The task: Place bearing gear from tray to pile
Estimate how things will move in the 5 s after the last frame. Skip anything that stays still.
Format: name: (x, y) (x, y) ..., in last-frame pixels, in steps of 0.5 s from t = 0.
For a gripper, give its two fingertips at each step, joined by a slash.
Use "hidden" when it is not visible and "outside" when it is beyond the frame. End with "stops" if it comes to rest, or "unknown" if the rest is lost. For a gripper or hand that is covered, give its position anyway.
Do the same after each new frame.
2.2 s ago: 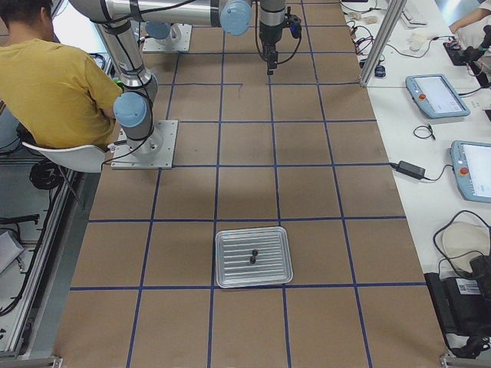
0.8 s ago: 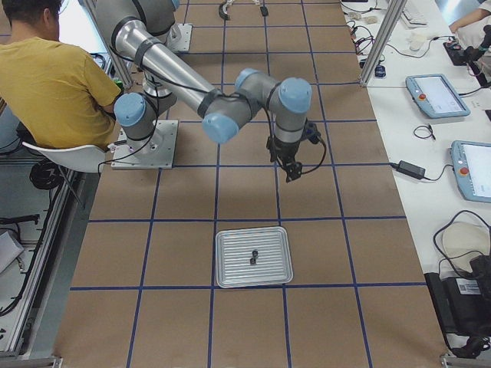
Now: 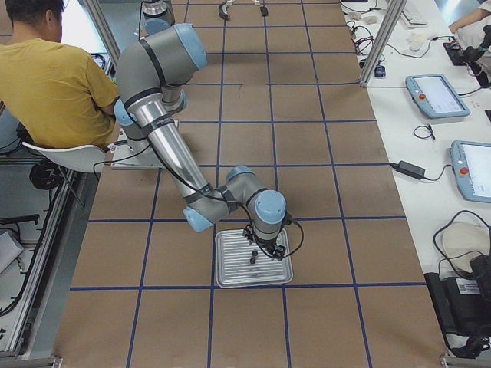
small black bearing gear: (255, 252) (255, 253) (258, 248) (267, 237) (276, 225) (279, 170) (278, 98) (257, 77) hidden hidden hidden
robot's left gripper: outside outside outside outside outside outside outside outside outside outside/(258, 8) (261, 26)/(260, 36)
robot's right gripper: (253, 244)/(273, 258) (247, 249)/(267, 262) (249, 251)/(263, 261) (253, 255)/(258, 258) (263, 235)/(268, 239) (284, 160)/(287, 164) (277, 95)/(278, 98) (257, 74)/(258, 77) (255, 74)/(256, 80) (273, 78)/(276, 92) (280, 120)/(283, 138)

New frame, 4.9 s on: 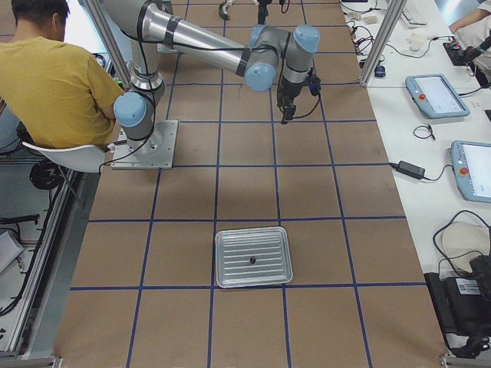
small black bearing gear: hidden hidden (255, 81) (255, 81) (255, 81) (255, 81) (262, 57) (269, 29) hidden hidden hidden
small black bearing gear: (252, 261) (252, 261) (252, 261) (252, 261) (252, 261) (254, 262) (268, 242) (284, 220) (278, 166) (264, 101) (253, 72)
robot's left gripper: (261, 18)/(260, 28) (261, 45)/(259, 56) (260, 63)/(258, 75) (259, 69)/(256, 80) (257, 72)/(255, 81) (256, 75)/(256, 79) (262, 67)/(261, 70) (273, 27)/(273, 30) (263, 4)/(263, 6) outside (249, 2)/(249, 4)
robot's right gripper: (280, 106)/(284, 122) (276, 167)/(279, 188) (261, 228)/(265, 251) (255, 245)/(258, 268) (253, 250)/(255, 263) (252, 253)/(254, 265) (253, 256)/(254, 262) (273, 227)/(275, 233) (290, 146)/(291, 150) (270, 82)/(270, 85) (248, 67)/(248, 70)

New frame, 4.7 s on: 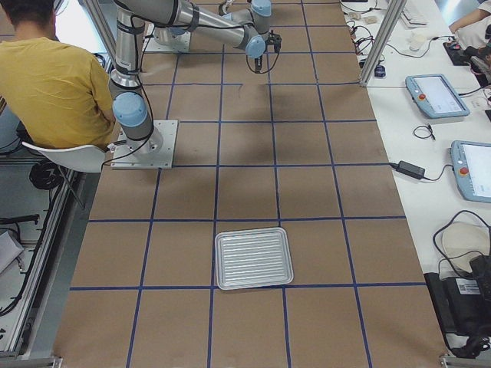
small black bearing gear: (258, 71) (249, 72) (246, 72) (246, 72) (246, 72) (246, 72) (246, 72) (247, 72) (247, 73) (250, 70) (254, 65)
robot's left gripper: outside/(250, 0) (249, 3)/(249, 5) outside/(251, 7) (263, 0)/(263, 9) (272, 17)/(269, 27) (264, 41)/(261, 52) (255, 54)/(253, 65) (251, 62)/(249, 72) (249, 65)/(248, 74) (249, 66)/(248, 71) (253, 65)/(253, 67)
robot's right gripper: (257, 69)/(257, 72) (247, 67)/(248, 71) (271, 62)/(272, 76) (283, 46)/(286, 62) (266, 37)/(270, 53) (272, 47)/(276, 62) (273, 49)/(277, 64) stops

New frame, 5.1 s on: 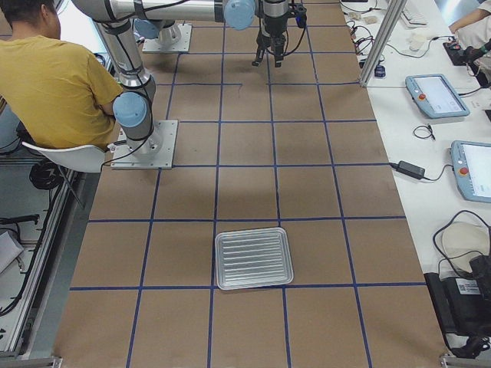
robot's left gripper: (257, 61)/(256, 63) (272, 26)/(272, 28) (267, 5)/(267, 7) (256, 1)/(256, 3) (251, 3)/(252, 5) (250, 5)/(250, 7) (250, 3)/(250, 8) outside/(253, 5) outside outside outside

